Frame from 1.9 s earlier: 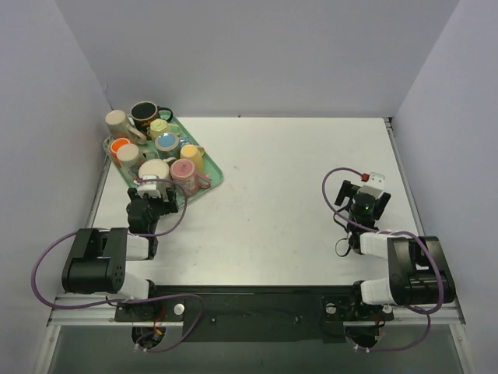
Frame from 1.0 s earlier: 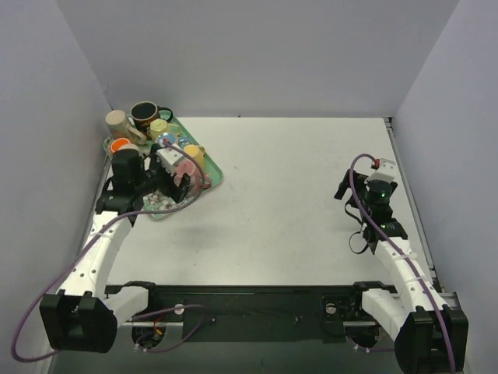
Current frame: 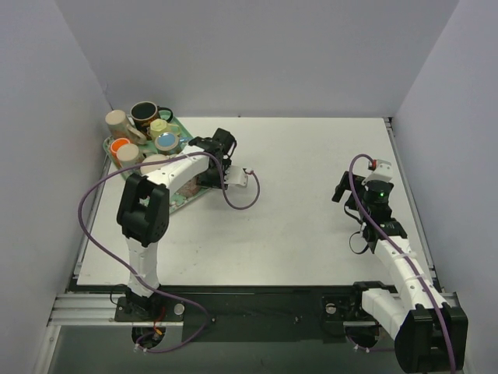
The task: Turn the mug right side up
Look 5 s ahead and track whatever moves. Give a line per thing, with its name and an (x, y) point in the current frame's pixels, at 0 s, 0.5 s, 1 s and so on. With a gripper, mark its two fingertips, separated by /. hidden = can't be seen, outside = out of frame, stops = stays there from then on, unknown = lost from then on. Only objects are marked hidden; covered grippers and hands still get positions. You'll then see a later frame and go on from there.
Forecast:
pink patterned mug: (188, 180) (189, 181) (209, 169) (229, 163) (232, 168) (296, 178) (346, 198) stops
robot's left gripper: (205, 172)/(202, 185) (204, 179)/(204, 180) (216, 155)/(217, 158) (225, 137)/(227, 139) (235, 146)/(237, 149) (205, 126)/(222, 140) (180, 139)/(192, 159) (169, 138)/(181, 155) (165, 149)/(175, 160) (168, 161)/(175, 171) (177, 162)/(183, 177)
robot's right gripper: (338, 188)/(365, 195) (339, 186)/(366, 194) (314, 176)/(342, 179) (253, 174)/(272, 168) (234, 168)/(242, 164) (284, 176)/(287, 175) (333, 192)/(336, 192) (331, 190)/(344, 190) (334, 183)/(353, 185) stops

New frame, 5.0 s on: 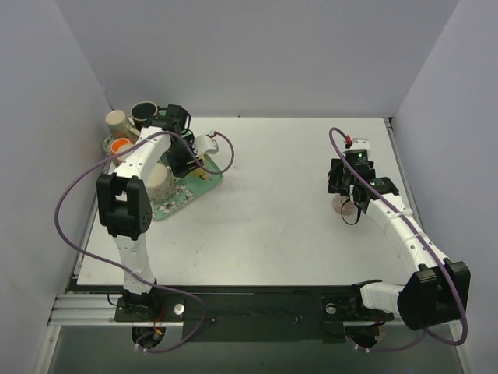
cream floral mug with green interior: (160, 182) (160, 183) (160, 182) (173, 164) (204, 163) (214, 163) (229, 171) (298, 188) (314, 189) stops
robot's left gripper: (178, 162)/(183, 177) (173, 168)/(176, 178) (174, 170)/(175, 173) (178, 133)/(181, 135) (206, 135)/(208, 137) (215, 134)/(216, 136) (216, 128)/(225, 140) (175, 126)/(194, 144) (146, 135)/(164, 152) (138, 130)/(153, 148) (144, 149)/(153, 164)
robot's right gripper: (335, 186)/(354, 187) (335, 186)/(354, 187) (323, 185)/(345, 185) (248, 179)/(267, 170) (212, 165)/(225, 162) (221, 168)/(236, 164) (220, 173)/(222, 172) (288, 189)/(291, 188) (298, 192)/(301, 192) (292, 191)/(310, 188) (299, 185)/(319, 183)

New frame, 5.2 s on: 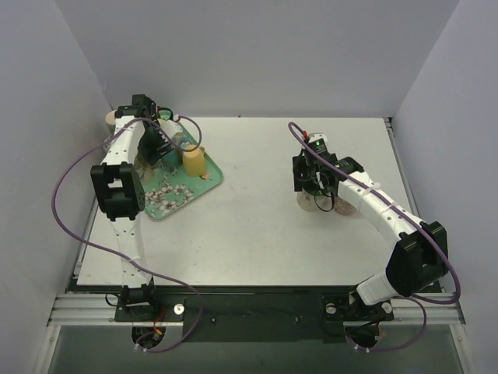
tall cream patterned mug: (140, 165) (143, 166) (146, 165) (150, 163) (172, 160) (189, 162) (223, 173) (271, 183) (278, 184) stops
robot's left gripper: (145, 151)/(154, 165) (148, 158)/(150, 162) (146, 160)/(148, 164) (138, 148)/(142, 151) (182, 138)/(185, 141) (194, 139)/(197, 142) (172, 132)/(187, 145) (142, 130)/(164, 144) (136, 136)/(157, 150) (143, 138)/(146, 161) (143, 141)/(141, 161)
robot's right gripper: (299, 186)/(319, 184) (298, 188)/(318, 186) (295, 188)/(315, 185) (263, 186)/(284, 178) (201, 172)/(224, 167) (193, 167)/(199, 167) (221, 186)/(225, 185) (262, 187)/(265, 186) (257, 188)/(275, 182) (274, 174)/(300, 166) (277, 185)/(302, 176)

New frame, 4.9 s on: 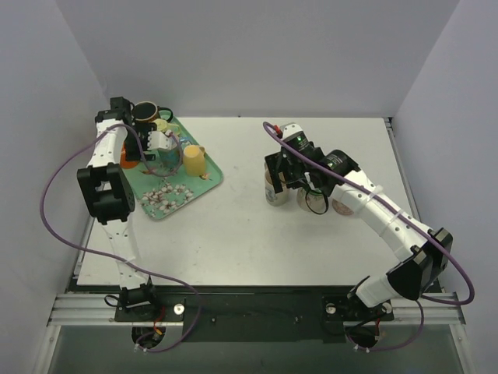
orange mug: (128, 156) (130, 158) (128, 160) (122, 157) (142, 147) (188, 157) (223, 178) (257, 210) (266, 223) (271, 223) (271, 221)
robot's left gripper: (143, 141)/(142, 161) (141, 149)/(141, 158) (141, 151)/(141, 151) (126, 144)/(127, 145) (137, 115)/(138, 116) (198, 136)/(198, 136) (208, 141)/(210, 146) (162, 135)/(180, 145) (153, 139)/(172, 153) (176, 147)/(190, 166) (200, 122)/(213, 135)
robot's right gripper: (277, 184)/(302, 175) (276, 187)/(301, 177) (278, 185)/(303, 176) (278, 185)/(304, 177) (256, 183)/(286, 171) (206, 176)/(230, 163) (201, 174)/(203, 173) (243, 217)/(246, 215) (257, 233)/(260, 232) (250, 235)/(270, 226) (253, 225)/(280, 214)

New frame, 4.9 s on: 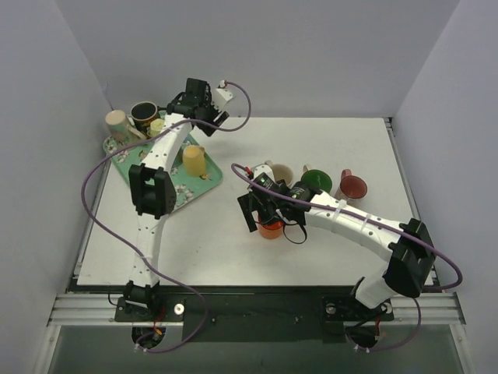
yellow mug: (194, 160) (191, 163) (186, 169) (183, 172) (192, 160) (217, 158) (250, 170) (282, 189) (306, 220) (308, 225) (308, 225)
robot's left gripper: (201, 118)/(214, 131) (199, 150)/(207, 159) (194, 161)/(201, 172) (195, 166)/(196, 168) (199, 144)/(201, 146) (222, 136)/(223, 137) (233, 144)/(233, 146) (196, 129)/(212, 143) (188, 138)/(204, 155) (186, 141)/(201, 161) (189, 136)/(195, 157)
robot's right gripper: (251, 224)/(278, 212) (267, 225)/(295, 215) (271, 226)/(299, 216) (271, 226)/(299, 216) (259, 202)/(287, 194) (225, 185)/(244, 176) (220, 172)/(222, 171) (282, 199)/(286, 198) (300, 235)/(303, 234) (290, 232)/(300, 230) (287, 218)/(315, 210)

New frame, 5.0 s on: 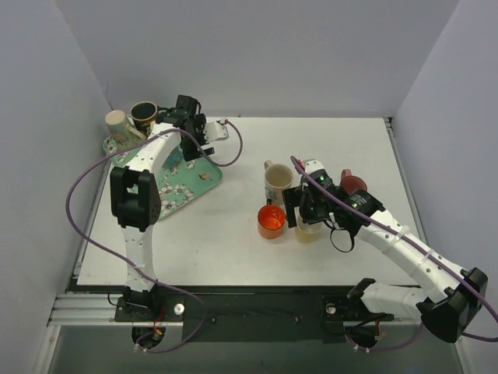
blue butterfly mug: (170, 153) (171, 154) (175, 159) (186, 140) (212, 153) (222, 157) (316, 184) (347, 227) (341, 231) stops
robot's left gripper: (189, 135)/(195, 157) (182, 143)/(185, 155) (189, 152)/(190, 156) (198, 123)/(201, 127) (221, 130)/(222, 132) (225, 127)/(226, 136) (186, 129)/(203, 140) (175, 136)/(193, 150) (172, 135)/(189, 152) (175, 110)/(190, 128) (176, 121)/(189, 138)
robot's right gripper: (288, 218)/(315, 210) (293, 222)/(321, 214) (296, 222)/(324, 214) (280, 210)/(309, 198) (219, 171)/(243, 159) (216, 166)/(218, 165) (312, 193)/(316, 192) (334, 230)/(337, 231) (327, 226)/(331, 227) (323, 212)/(346, 217) (323, 215)/(347, 220)

